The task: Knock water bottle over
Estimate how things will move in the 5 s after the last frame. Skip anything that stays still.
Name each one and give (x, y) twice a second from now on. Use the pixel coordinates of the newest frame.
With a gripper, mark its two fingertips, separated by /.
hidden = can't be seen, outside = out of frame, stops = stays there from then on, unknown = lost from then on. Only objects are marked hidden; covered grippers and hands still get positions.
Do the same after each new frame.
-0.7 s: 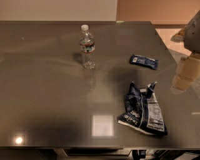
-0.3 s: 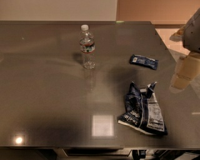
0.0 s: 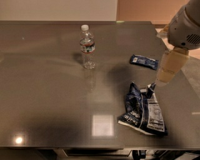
clear plastic water bottle: (87, 48) (87, 48) (87, 48) (87, 48) (87, 48) (87, 48) (87, 48) (88, 47) (89, 46) (96, 50) (105, 58)
robot gripper: (161, 84)/(158, 35) (138, 72)/(139, 30) (120, 64)/(124, 27) (107, 58)/(113, 25) (98, 55)/(107, 25) (90, 55)/(101, 26) (85, 51)/(93, 31) (82, 48)/(88, 36) (82, 47)/(88, 33) (90, 52)/(94, 38) (98, 62)/(100, 48)

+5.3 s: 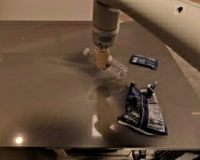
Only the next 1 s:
clear plastic water bottle: (107, 64) (107, 67) (105, 69)
robot gripper: (101, 67)/(102, 53) (101, 72)/(101, 58) (99, 74)/(99, 60)

